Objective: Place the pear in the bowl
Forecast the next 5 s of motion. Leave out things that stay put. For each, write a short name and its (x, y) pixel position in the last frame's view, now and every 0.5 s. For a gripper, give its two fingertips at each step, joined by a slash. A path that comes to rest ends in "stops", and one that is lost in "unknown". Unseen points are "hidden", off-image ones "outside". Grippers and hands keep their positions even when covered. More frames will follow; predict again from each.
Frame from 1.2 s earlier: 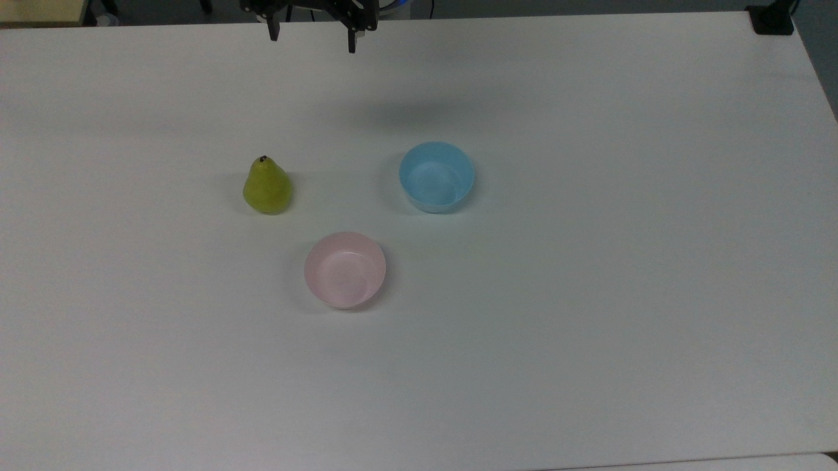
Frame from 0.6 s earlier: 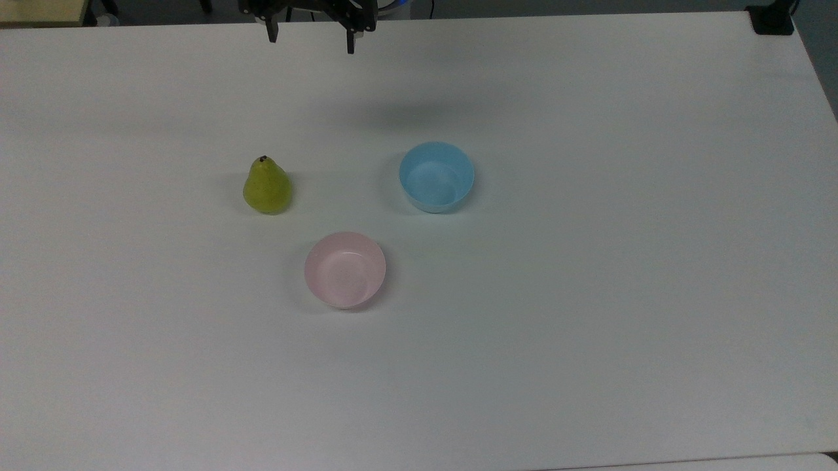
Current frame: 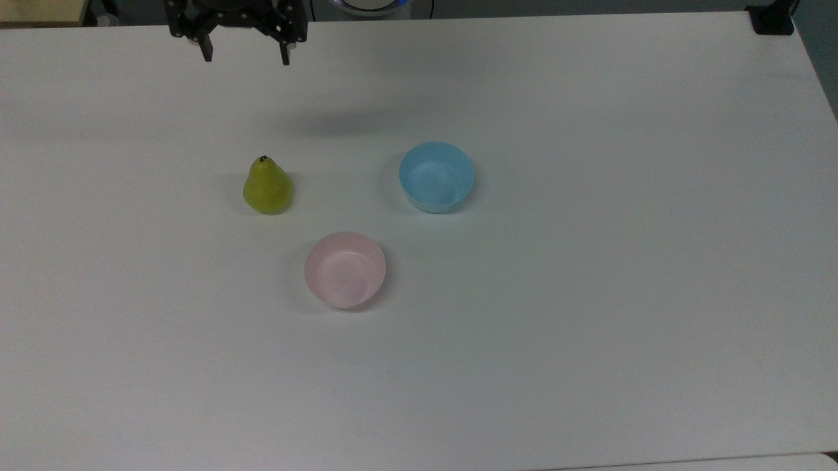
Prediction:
green pear: (267, 187) (267, 187) (268, 187) (268, 183) (259, 171) (240, 150) (306, 203) (335, 253) (342, 270) (348, 277) (350, 280)
gripper: (214, 58)/(284, 61) (207, 130)/(269, 131) (232, 172)/(289, 171) (250, 186)/(287, 185) (239, 166)/(276, 165) (216, 146)/(258, 149) (286, 198)/(328, 204) (313, 249)/(353, 254) (323, 266)/(361, 271) (324, 267)/(366, 272) (307, 248)/(369, 256)

